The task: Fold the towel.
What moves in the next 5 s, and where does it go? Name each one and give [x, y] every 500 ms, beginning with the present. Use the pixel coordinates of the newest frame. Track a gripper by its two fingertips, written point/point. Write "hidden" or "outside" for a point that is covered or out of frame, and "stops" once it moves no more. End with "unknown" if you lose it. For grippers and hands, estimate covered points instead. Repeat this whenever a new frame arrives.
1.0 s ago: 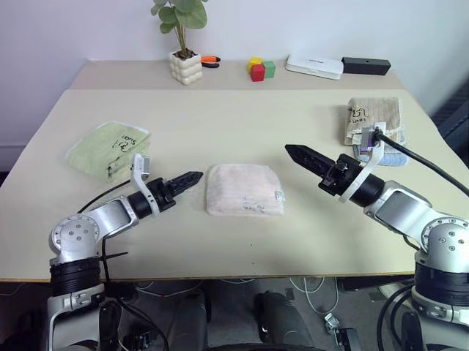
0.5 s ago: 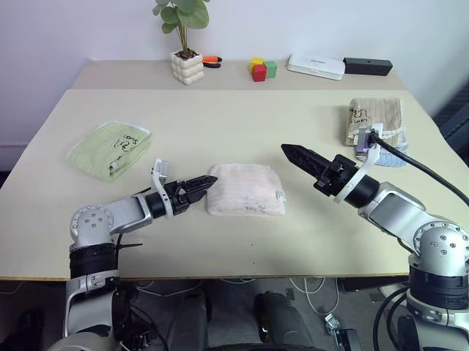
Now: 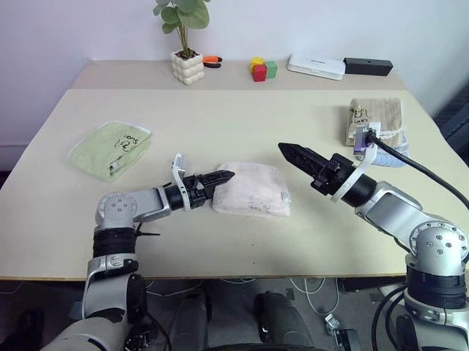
pink towel: [251, 189] [254, 188] [238, 187] [223, 166] [193, 143] [148, 130] [103, 117] [74, 103] [91, 129] [95, 149] [98, 150]
left gripper: [235, 173]/[223, 188] [234, 176]/[226, 184] [214, 181]/[210, 185] [205, 157]/[202, 163] [182, 131]/[179, 138] [131, 118]/[129, 126] [80, 105]/[80, 114] [51, 88]/[53, 99] [69, 125]/[68, 134] [71, 158]/[71, 165] [65, 158]/[68, 171]
right gripper: [278, 143]/[281, 146] [277, 144]/[281, 146] [276, 147]/[280, 148] [269, 146]/[274, 146] [265, 144]/[279, 144] [262, 146]/[276, 145] [260, 147]/[273, 146] [256, 151]/[269, 148] [257, 151]/[271, 148] [257, 149]/[271, 145] [256, 157]/[269, 145]

